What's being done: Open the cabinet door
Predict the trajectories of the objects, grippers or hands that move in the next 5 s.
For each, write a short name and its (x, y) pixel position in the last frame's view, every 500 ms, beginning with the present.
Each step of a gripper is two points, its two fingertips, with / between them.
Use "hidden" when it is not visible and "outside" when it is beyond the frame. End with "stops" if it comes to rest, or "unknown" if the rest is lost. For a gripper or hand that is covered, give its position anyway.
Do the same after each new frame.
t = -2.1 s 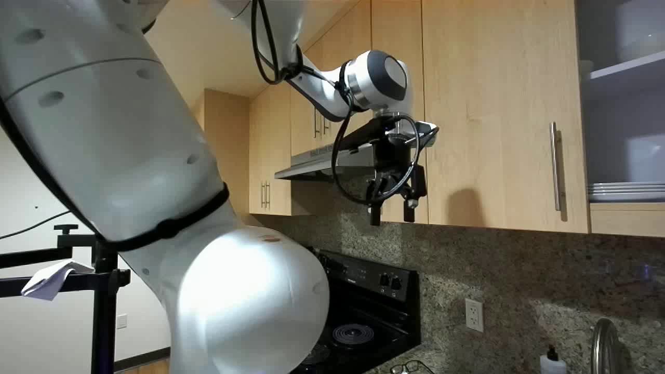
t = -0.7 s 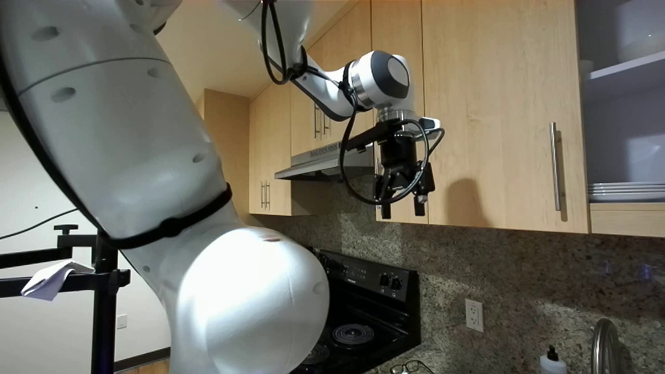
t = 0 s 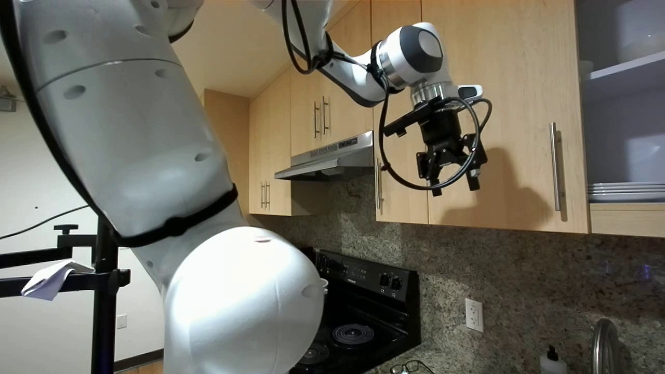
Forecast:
gripper: (473, 190)/(439, 196) (515, 165)/(473, 174) (536, 148)/(488, 156) (551, 146)/(502, 150) (544, 145)/(497, 148) (553, 147)/(506, 151) (551, 153)/(504, 156) (547, 163)/(502, 165) (555, 164)/(510, 165) (555, 164)/(511, 164) (558, 163)/(515, 161)

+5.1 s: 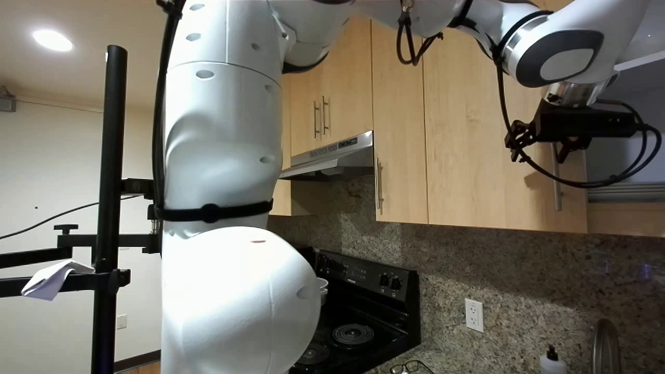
wooden cabinet door with metal handle: (504, 113) (504, 113) (504, 113) (503, 113) (502, 114) (500, 114) (497, 114) (495, 114) (491, 115) (488, 115) (484, 115)
gripper: (557, 162)/(514, 160) (555, 167)/(514, 164) (554, 171)/(513, 166) (554, 171)/(512, 166) (550, 171)/(508, 167) (544, 171)/(502, 170) (538, 171)/(495, 169) (530, 173)/(487, 173) (526, 173)/(482, 177) (517, 179)/(474, 182) (507, 179)/(465, 181)

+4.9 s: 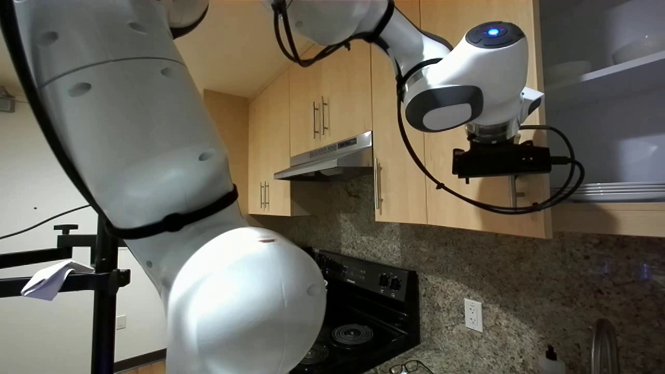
wooden cabinet door with metal handle: (485, 115) (479, 116) (472, 116) (467, 116) (457, 116) (446, 116) (437, 116) (433, 116) (433, 116) (437, 116) (442, 116)
gripper: (511, 179)/(468, 181) (497, 179)/(454, 178) (486, 181)/(444, 178) (478, 184)/(437, 181) (464, 185)/(427, 180) (446, 185)/(412, 179) (433, 185)/(402, 179) (429, 186)/(401, 182) (434, 187)/(409, 186) (438, 187)/(412, 183) (445, 186)/(416, 180)

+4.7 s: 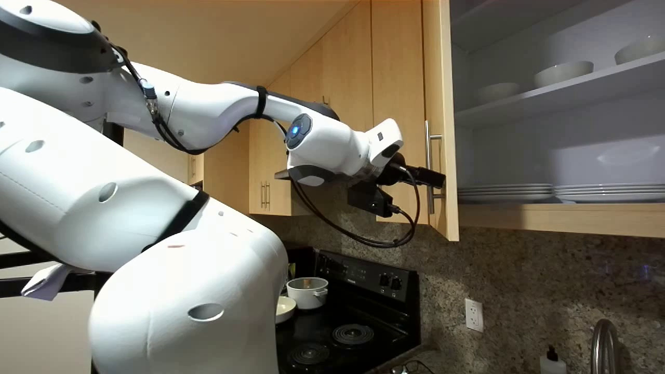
gripper: (442, 186)/(415, 182) (448, 186)/(417, 179) (450, 186)/(416, 176) (454, 190)/(418, 177) (434, 213)/(399, 194) (422, 227)/(387, 203) (444, 220)/(410, 192) (478, 213)/(442, 180) (540, 175)/(500, 144) (566, 146)/(524, 127) (573, 133)/(528, 118)

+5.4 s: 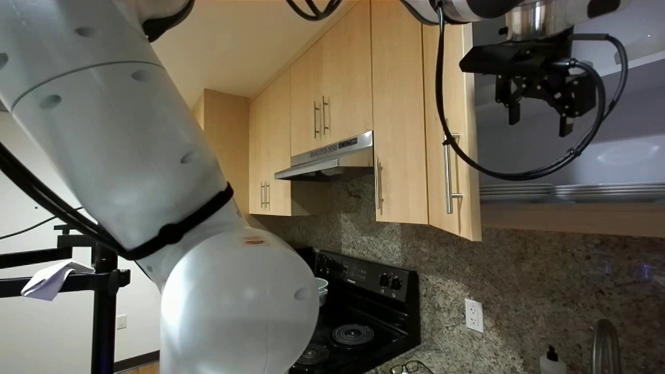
wooden cabinet door with metal handle: (451, 116) (448, 116) (444, 116) (438, 116) (419, 116) (402, 116) (391, 115) (384, 114) stops
gripper: (563, 135)/(517, 124) (545, 137)/(501, 129) (527, 138)/(485, 130) (506, 148)/(468, 141) (476, 165)/(441, 158) (441, 170)/(409, 164) (418, 170)/(387, 169) (402, 174)/(372, 176) (397, 178)/(367, 181) (418, 181)/(386, 183) (456, 185)/(420, 184)

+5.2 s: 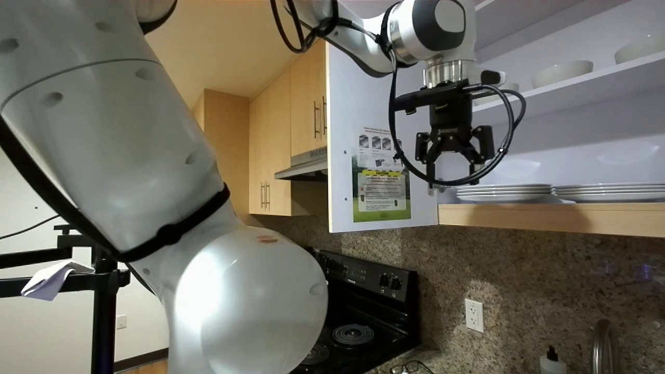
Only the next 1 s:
gripper: (474, 185)/(434, 182) (520, 181)/(472, 179) (547, 190)/(493, 190)

